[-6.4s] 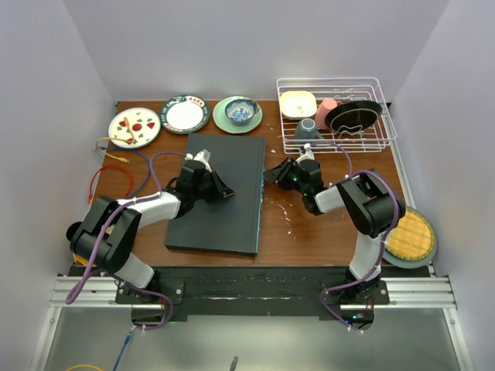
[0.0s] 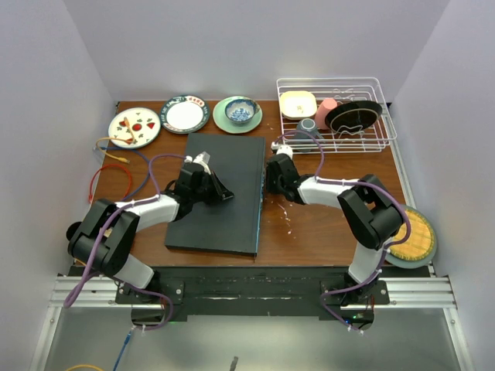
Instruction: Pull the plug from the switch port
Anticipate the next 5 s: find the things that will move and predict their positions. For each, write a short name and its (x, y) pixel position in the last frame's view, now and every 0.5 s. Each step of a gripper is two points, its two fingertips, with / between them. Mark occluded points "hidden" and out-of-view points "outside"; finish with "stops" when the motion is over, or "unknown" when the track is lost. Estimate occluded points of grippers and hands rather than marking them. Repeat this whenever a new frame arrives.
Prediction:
robot's right gripper: (268, 185)/(275, 185) (270, 191)/(277, 190) (273, 189)/(280, 190) (271, 187)/(276, 188) (260, 193)/(265, 194) (262, 194)/(268, 194) stops

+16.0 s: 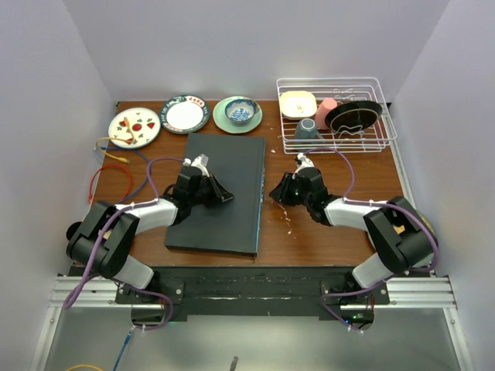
robot's right gripper: (270, 194)/(274, 195) (262, 195)/(266, 196) stops

